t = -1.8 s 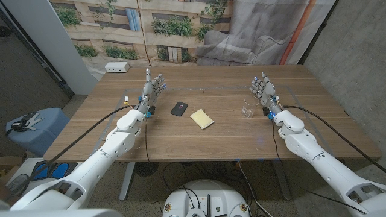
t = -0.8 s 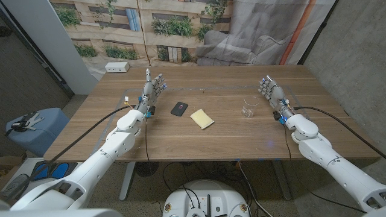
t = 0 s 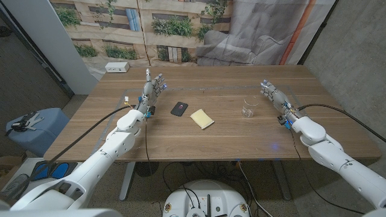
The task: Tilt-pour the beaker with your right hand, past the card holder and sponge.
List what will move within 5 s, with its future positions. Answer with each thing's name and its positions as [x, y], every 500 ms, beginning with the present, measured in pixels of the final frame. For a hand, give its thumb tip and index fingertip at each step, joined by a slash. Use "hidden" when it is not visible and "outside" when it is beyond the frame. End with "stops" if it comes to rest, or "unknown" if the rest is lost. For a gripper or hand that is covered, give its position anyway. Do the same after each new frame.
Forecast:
right robot hand: [261, 84]/[264, 81] [256, 91]/[261, 83] [253, 96]/[258, 85] [249, 102]/[255, 87] [246, 105]/[253, 89] [245, 107]/[252, 92] [244, 110]/[251, 94] [243, 110]/[249, 95] [243, 110]/[248, 96] [242, 110]/[246, 96] [243, 108]/[245, 98]

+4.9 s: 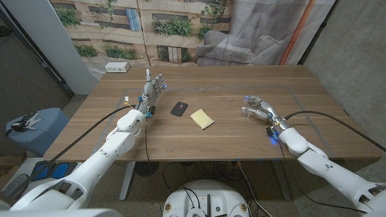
clear beaker: [249, 107] [249, 107] [250, 107] [251, 103] [253, 99] [255, 95] [255, 93] [255, 90] stops
right robot hand: [242, 108]/[245, 98] [243, 108]/[245, 98] [244, 107]/[246, 98] [245, 104]/[248, 95] [246, 100]/[250, 92] [248, 97]/[252, 89] [247, 95]/[250, 86] [248, 93]/[251, 84] [249, 93]/[251, 83] stops

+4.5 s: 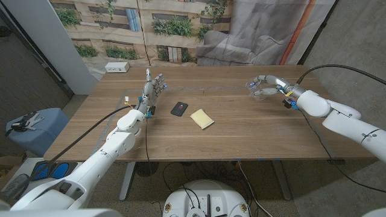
right robot hand: [251, 95]/[251, 84] [251, 96]/[250, 86] [251, 97]/[249, 86] [251, 98]/[249, 88] [254, 99]/[250, 90] [256, 101]/[252, 92] [257, 104]/[253, 94] [258, 105]/[254, 95] [258, 106]/[254, 96] [256, 104]/[253, 95] [254, 102]/[252, 94]

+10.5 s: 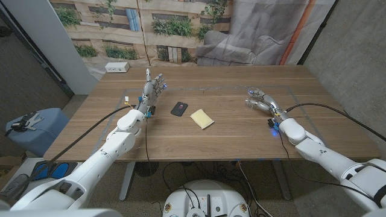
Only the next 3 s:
right robot hand: [246, 101]/[250, 92] [246, 100]/[250, 91] [245, 100]/[251, 90] [246, 100]/[251, 88] [246, 98]/[251, 86] [251, 91]/[254, 84] [256, 83]/[258, 81]

